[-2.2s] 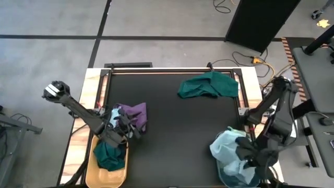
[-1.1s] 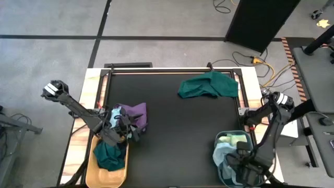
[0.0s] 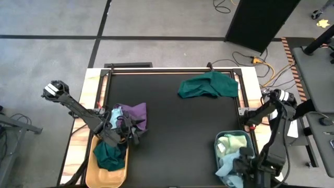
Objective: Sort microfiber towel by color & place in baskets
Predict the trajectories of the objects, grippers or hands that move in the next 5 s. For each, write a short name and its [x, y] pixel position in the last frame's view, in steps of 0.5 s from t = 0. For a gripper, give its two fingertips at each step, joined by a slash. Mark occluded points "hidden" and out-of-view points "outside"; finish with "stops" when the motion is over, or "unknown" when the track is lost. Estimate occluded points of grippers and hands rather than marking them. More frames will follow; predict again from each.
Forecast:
light blue towel: [231, 169] [233, 171] [234, 169] [234, 168] [233, 163] [234, 163] [234, 163] stops
purple towel: [133, 116] [133, 116] [133, 116] [133, 116] [133, 116] [135, 118] [139, 118] [153, 122] [137, 150] [113, 167] [95, 167]
left gripper: [145, 120]/[148, 130] [146, 120]/[149, 130] [148, 121]/[152, 132] [147, 124]/[148, 137] [137, 120]/[137, 133] [136, 115]/[136, 124] [140, 115]/[140, 119] [151, 124]/[151, 126] [131, 150]/[132, 153] [110, 162]/[111, 164] [96, 163]/[98, 164]
right gripper: [232, 166]/[232, 169] [234, 156]/[234, 161] [236, 148]/[236, 158] [228, 150]/[229, 159] [234, 150]/[234, 162] [237, 148]/[236, 163] [235, 146]/[235, 161] [230, 142]/[231, 156] [228, 139]/[228, 154] [227, 137]/[226, 152] [226, 135]/[225, 150]

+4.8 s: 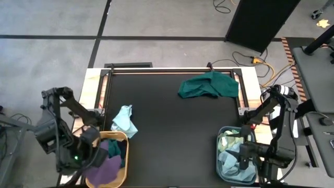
purple towel: [103, 167] [96, 167] [109, 165] [105, 169] [103, 169] [102, 171] [105, 171] [107, 171] stops
light blue towel: [124, 122] [124, 122] [124, 122] [124, 122] [124, 122] [124, 122] [124, 122] [124, 122] [124, 122] [124, 124] [143, 128]
left gripper: [103, 159]/[105, 161] [98, 166]/[100, 167] [110, 169]/[112, 168] [112, 170]/[114, 169] [107, 167]/[113, 164] [107, 171]/[114, 167] [112, 174]/[122, 167] [116, 158]/[126, 148] [130, 114]/[130, 128] [126, 116]/[126, 126] [142, 122]/[142, 130]
right gripper: [226, 135]/[225, 150] [226, 135]/[225, 150] [225, 134]/[224, 149] [225, 134]/[223, 148] [225, 134]/[223, 148] [225, 134]/[223, 148] [225, 134]/[223, 148] [225, 134]/[223, 148] [225, 134]/[223, 148] [225, 134]/[223, 148] [222, 133]/[219, 147]

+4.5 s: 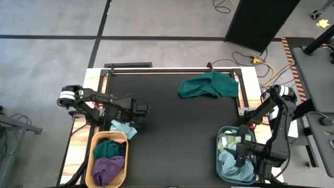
light blue towel: [124, 124] [143, 128] [162, 131] [178, 135] [178, 138] [181, 137] [186, 130] [225, 144] [233, 155] [235, 157] [235, 158]
left gripper: [126, 116]/[126, 126] [142, 122]/[142, 130] [158, 129]/[158, 134] [172, 135]/[172, 137] [175, 137]/[175, 140] [173, 132]/[173, 138] [165, 118]/[164, 131] [165, 119]/[166, 132] [166, 121]/[168, 134] [164, 124]/[165, 138] [165, 125]/[166, 138]
right gripper: [225, 134]/[223, 148] [222, 133]/[219, 147] [219, 132]/[214, 146] [213, 131]/[207, 146] [195, 133]/[192, 147] [187, 134]/[187, 143] [195, 131]/[194, 134] [224, 133]/[222, 136] [224, 144]/[223, 147] [222, 143]/[220, 152] [215, 127]/[213, 138]

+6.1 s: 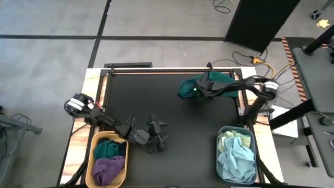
dark green towel: [209, 86] [206, 90] [202, 95] [191, 103] [169, 118] [147, 132] [116, 153] [105, 161] [109, 163] [111, 159] [112, 155]
left gripper: [169, 124]/[169, 137] [174, 117]/[174, 126] [180, 110]/[180, 116] [175, 110]/[175, 113] [154, 121]/[154, 124] [134, 131]/[133, 134] [102, 144]/[101, 147] [98, 151]/[97, 153] [107, 155]/[107, 158] [109, 155]/[110, 156] [109, 153]/[112, 152]
right gripper: [196, 85]/[196, 97] [199, 94]/[197, 106] [203, 103]/[198, 115] [205, 109]/[199, 121] [207, 110]/[202, 124] [209, 112]/[205, 126] [210, 113]/[206, 127] [211, 113]/[206, 127] stops

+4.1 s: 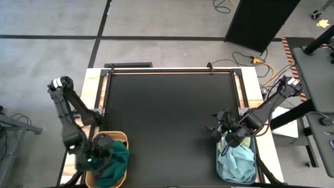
dark green towel: [110, 163] [111, 158] [112, 155] [113, 155] [113, 154] [110, 154] stops
orange basket: [107, 160] [108, 157] [109, 155] stops
left gripper: [109, 156]/[109, 159] [109, 154]/[111, 155] [109, 154]/[112, 152] [109, 163]/[117, 158] [110, 171]/[120, 165] [104, 172]/[114, 167] [104, 171]/[114, 166] [104, 170]/[113, 166] [108, 162]/[116, 160] [129, 131]/[132, 132] [140, 111]/[140, 114]
right gripper: [211, 115]/[205, 127] [210, 115]/[204, 128] [209, 116]/[204, 129] [209, 116]/[205, 130] [210, 117]/[206, 131] [209, 119]/[208, 133] [207, 118]/[206, 133] [204, 117]/[204, 132] [200, 115]/[200, 131] [185, 108]/[185, 125] [182, 102]/[182, 119]

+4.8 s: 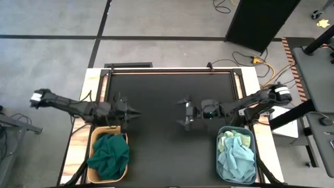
left gripper: [141, 112]/[141, 115] [137, 109]/[137, 112] [133, 106]/[133, 109] [132, 106]/[132, 108] [133, 108]/[133, 110] [133, 110]/[133, 112] [134, 114]/[134, 116] [135, 116]/[135, 118] stops
right gripper: [176, 103]/[176, 121] [190, 101]/[190, 117] [205, 99]/[203, 112] [212, 98]/[210, 109] [212, 101]/[211, 107] [211, 105]/[211, 107] [211, 106]/[211, 108] stops

